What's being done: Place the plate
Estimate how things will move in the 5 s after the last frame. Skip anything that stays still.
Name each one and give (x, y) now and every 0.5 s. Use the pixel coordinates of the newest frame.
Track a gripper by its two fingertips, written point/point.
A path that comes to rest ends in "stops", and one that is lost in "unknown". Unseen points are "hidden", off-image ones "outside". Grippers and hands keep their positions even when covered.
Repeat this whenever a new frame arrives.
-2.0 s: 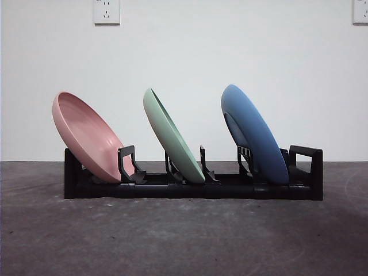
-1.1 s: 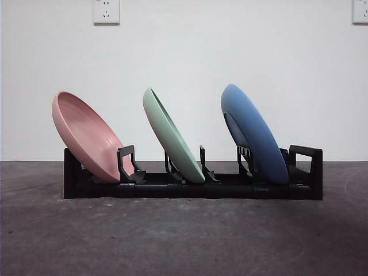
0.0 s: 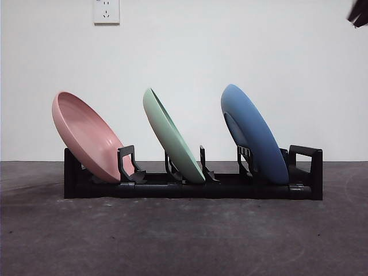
blue plate: (255, 135) (255, 135) (255, 134) (253, 132) (245, 59) (264, 4) (340, 69) (254, 150) (183, 207) (193, 217) (195, 219)
right gripper: (348, 20)/(355, 26) (277, 15)/(311, 39) (214, 74)/(239, 86) (221, 88)/(229, 89) (218, 17)/(223, 16) outside (328, 26)/(336, 23) (247, 140)/(252, 129) (182, 226)/(184, 208) (141, 220)/(143, 203) (217, 64)/(234, 64)

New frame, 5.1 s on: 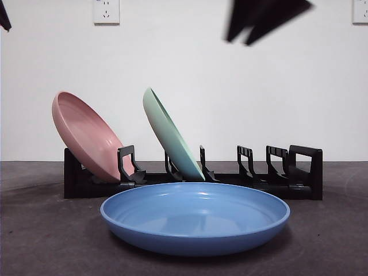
pink plate: (93, 138) (93, 138) (93, 138) (93, 138) (85, 111) (80, 85) (68, 69) (53, 55) (45, 82) (88, 132) (152, 176)
left gripper: (0, 33)/(9, 31) (37, 65)/(68, 63) (54, 91)/(80, 91) (59, 96)/(71, 97) (55, 69)/(63, 71) (48, 45)/(54, 48) (29, 28)/(34, 30) (6, 11)/(9, 12) outside outside (62, 154)/(71, 152)
right gripper: (228, 41)/(247, 45) (292, 57)/(312, 61) (306, 61)/(326, 65) (306, 61)/(326, 65) (307, 62)/(327, 66) (308, 63)/(328, 67) (309, 64)/(329, 68) stops

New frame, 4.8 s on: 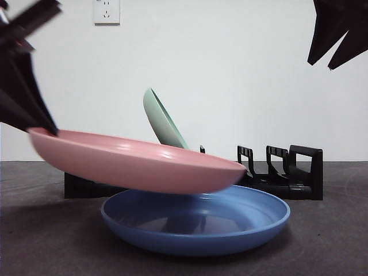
pink plate: (137, 162) (177, 202) (192, 209) stops
green plate: (173, 136) (173, 136) (173, 136) (173, 136) (173, 136) (173, 136) (173, 136) (171, 133) (167, 124) (151, 37) (185, 8)
left gripper: (47, 138)/(57, 136) (88, 182)/(96, 181) (100, 194)/(109, 183) (32, 137)/(62, 121) outside outside outside outside (0, 82)/(2, 72) stops
right gripper: (311, 65)/(331, 70) (311, 66)/(331, 70) (312, 66)/(332, 71) (299, 62)/(319, 69) (221, 40)/(240, 56) (154, 59)/(173, 75) (135, 83)/(155, 95) (138, 89)/(149, 91) (137, 81)/(143, 80) outside outside

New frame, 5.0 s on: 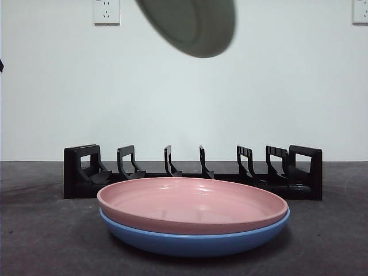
green plate: (183, 6) (224, 63) (216, 184) (200, 199) (194, 201) stops
right gripper: outside (200, 13)/(205, 7) (213, 179)/(209, 164) (212, 227)/(203, 199) (198, 94)/(192, 88) (333, 70)/(353, 67) (343, 68)/(367, 68) (342, 65)/(367, 66) (340, 62)/(367, 63) (341, 57)/(367, 59) outside

